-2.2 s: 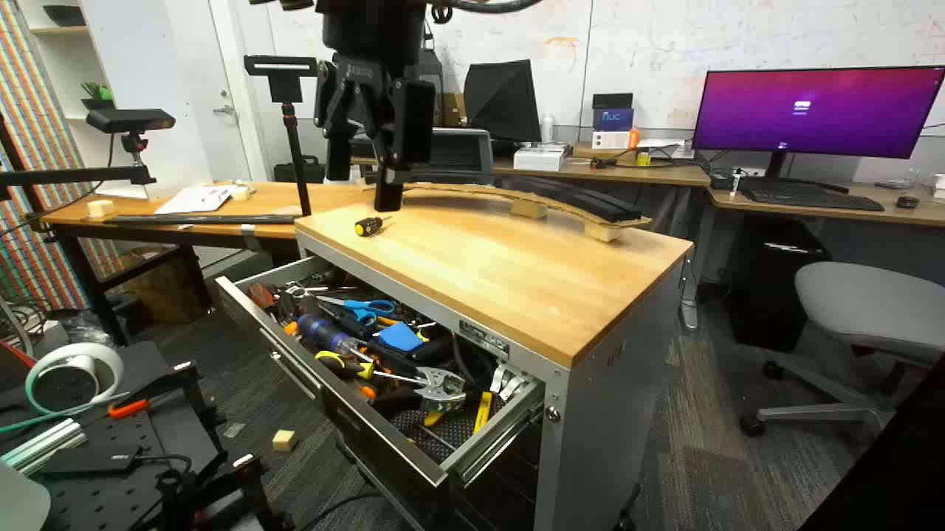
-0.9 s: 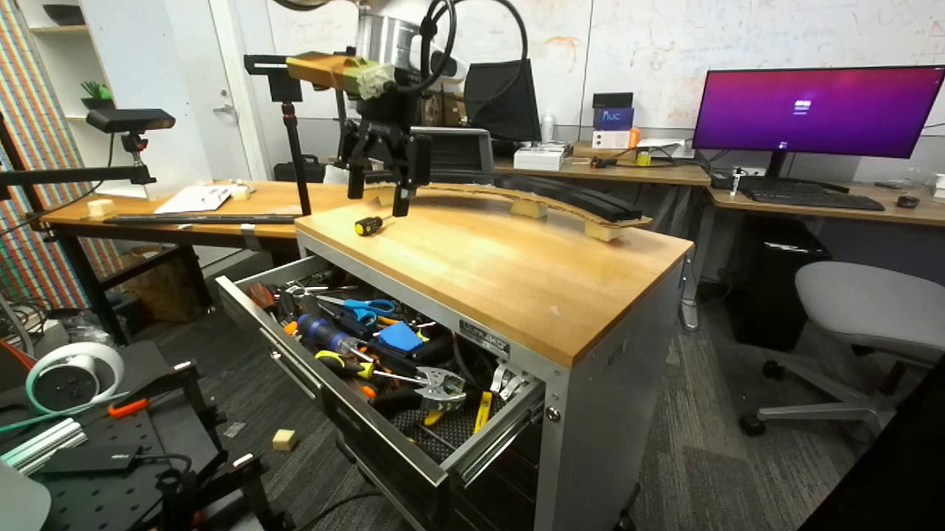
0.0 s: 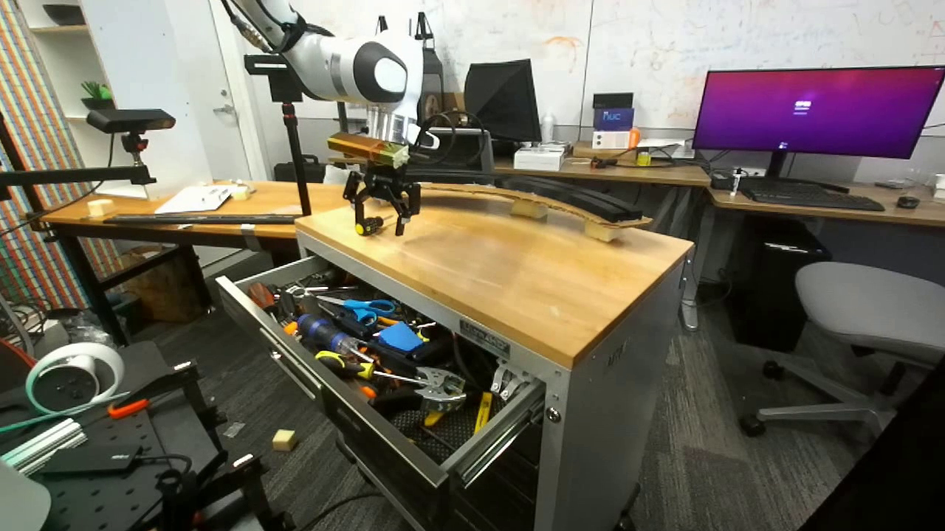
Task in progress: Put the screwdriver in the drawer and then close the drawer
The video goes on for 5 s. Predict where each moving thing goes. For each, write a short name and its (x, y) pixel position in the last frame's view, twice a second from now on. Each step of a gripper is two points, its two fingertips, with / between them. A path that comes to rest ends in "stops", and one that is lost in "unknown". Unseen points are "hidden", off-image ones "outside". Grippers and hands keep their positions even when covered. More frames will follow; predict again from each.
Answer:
stubby black and yellow screwdriver: (372, 226) (369, 226) (372, 228) (374, 230) (374, 235) (357, 254) (340, 276) (341, 286) (312, 304) stops
gripper: (399, 236)/(362, 227) (383, 227)/(345, 217) (383, 223)/(346, 213) (393, 234)/(370, 230) (394, 235)/(385, 234) (373, 259)/(363, 258) (350, 285)/(337, 284) (362, 279)/(337, 282) (376, 297)/(319, 297) (354, 349)/(299, 340) (338, 313)/(323, 309)

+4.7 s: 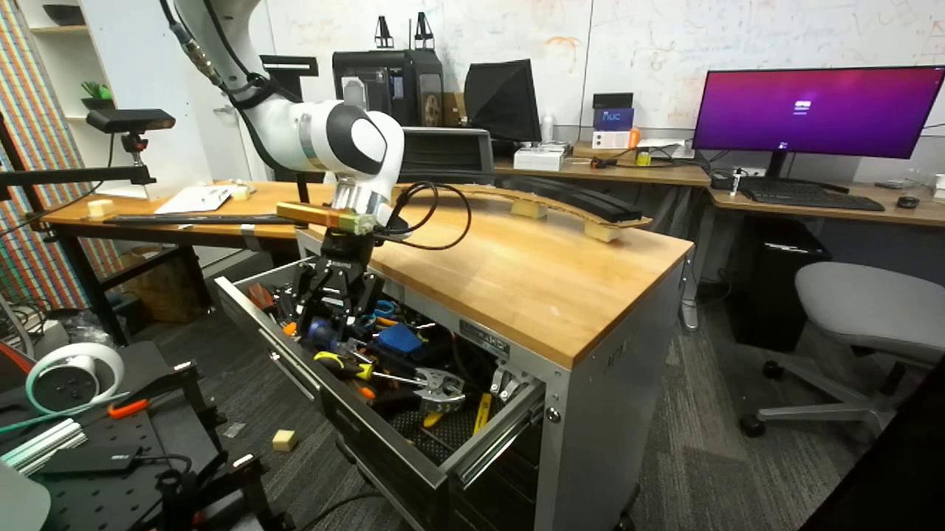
stubby black and yellow screwdriver: (312, 305) (312, 305) (312, 305) (315, 306) (315, 309) (318, 311) (323, 313) (328, 315) (324, 318) (319, 321) (315, 323)
black metal tool drawer: (375, 358) (375, 358) (375, 358) (370, 361) (368, 362) (368, 363) (368, 363) (368, 363) (364, 365) (360, 368) (356, 370)
gripper: (344, 342)/(305, 334) (341, 302)/(333, 300) (335, 301)/(329, 299) (334, 305)/(309, 297) (323, 306)/(296, 299) (332, 305)/(323, 303) (348, 301)/(347, 301) (342, 281)/(334, 281) (306, 315)/(283, 308) (278, 357)/(278, 357) (261, 375)/(261, 374)

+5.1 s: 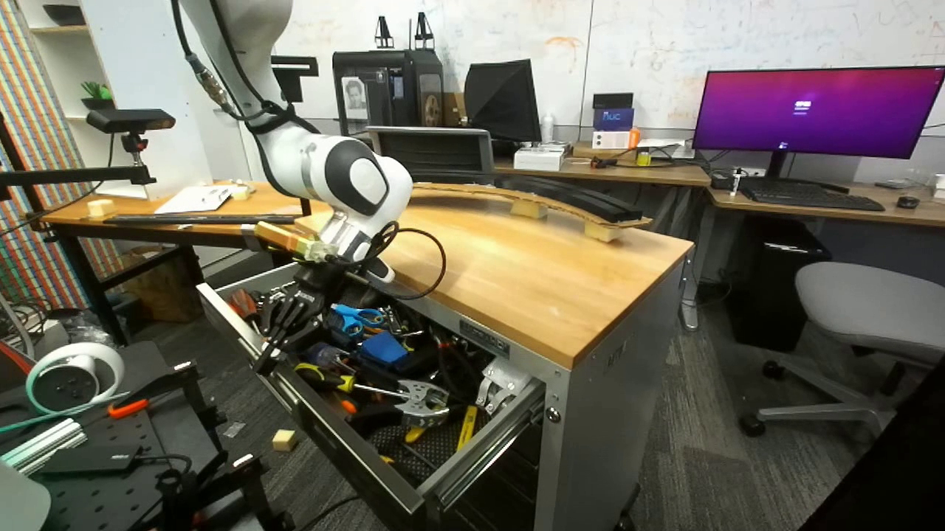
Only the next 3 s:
stubby black and yellow screwdriver: (314, 323) (334, 313) hidden hidden hidden hidden hidden
black metal tool drawer: (356, 370) (379, 356) (399, 342) (414, 335) (421, 335) stops
gripper: (263, 375)/(262, 375) (292, 361)/(292, 361) (339, 342)/(339, 342) (383, 330)/(383, 330) (398, 325)/(398, 325) (408, 294)/(396, 291) (385, 198)/(356, 200)

